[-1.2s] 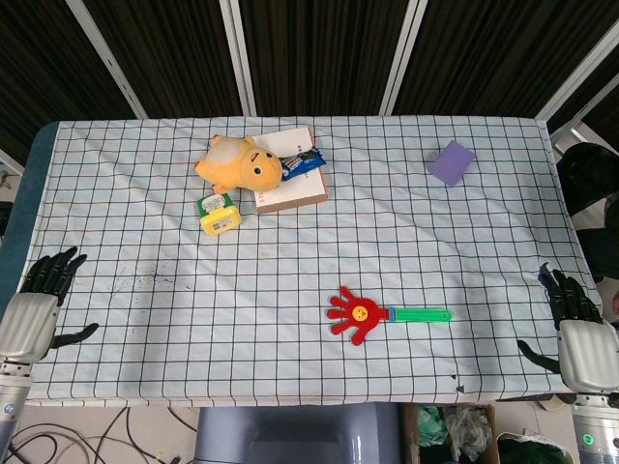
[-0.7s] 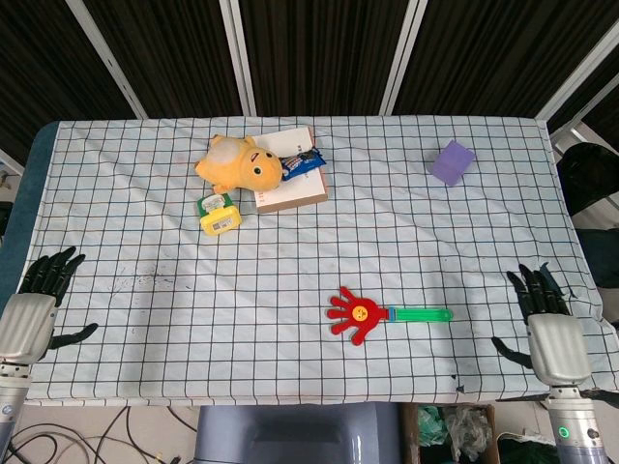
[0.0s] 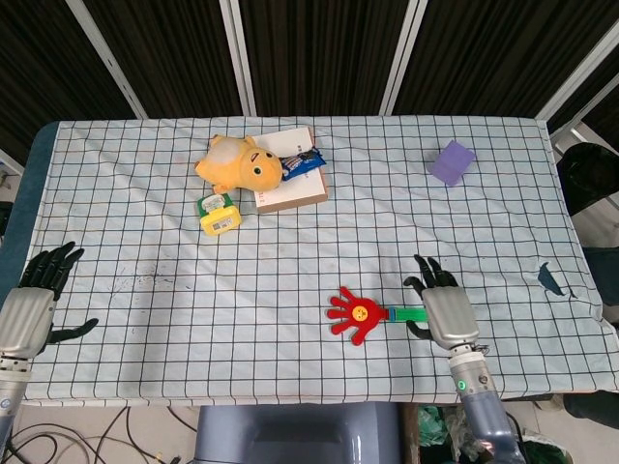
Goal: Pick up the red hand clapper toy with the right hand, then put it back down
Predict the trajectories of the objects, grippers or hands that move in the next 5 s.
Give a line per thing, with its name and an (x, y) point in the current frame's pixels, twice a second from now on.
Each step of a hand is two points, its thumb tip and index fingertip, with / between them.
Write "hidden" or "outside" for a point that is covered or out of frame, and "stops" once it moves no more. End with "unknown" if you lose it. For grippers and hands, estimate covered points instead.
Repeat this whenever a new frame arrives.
red hand clapper toy with green handle: (381, 315) (381, 315) (381, 315) (381, 315) (382, 313) (377, 305) (378, 296) (373, 284) (363, 265) (389, 270) (392, 264)
right robot hand: (407, 322)/(404, 283) (392, 324)/(390, 292) (388, 322)/(388, 298) (386, 323)/(386, 301) (386, 320)/(386, 302) (382, 312)/(382, 294) (382, 304)/(383, 287) (377, 296)/(379, 278) (369, 281)/(372, 261) (393, 282)/(396, 263) (397, 277)/(400, 258)

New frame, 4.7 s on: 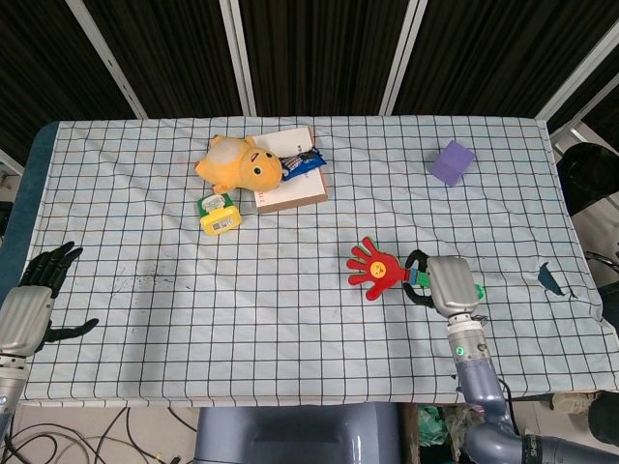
red hand clapper toy with green handle: (402, 276) (386, 257) (386, 266) (385, 263) (388, 248) (395, 257) (394, 254) (395, 245) (389, 273) (392, 280) (399, 279)
right robot hand: (405, 284)/(407, 266) (391, 272)/(395, 253) (394, 279)/(398, 260) (393, 277)/(397, 257) (394, 266)/(399, 245) (401, 272)/(405, 253) (400, 269)/(405, 250) (399, 264)/(404, 243) (396, 284)/(399, 265) (393, 289)/(394, 271) (407, 290)/(406, 251)

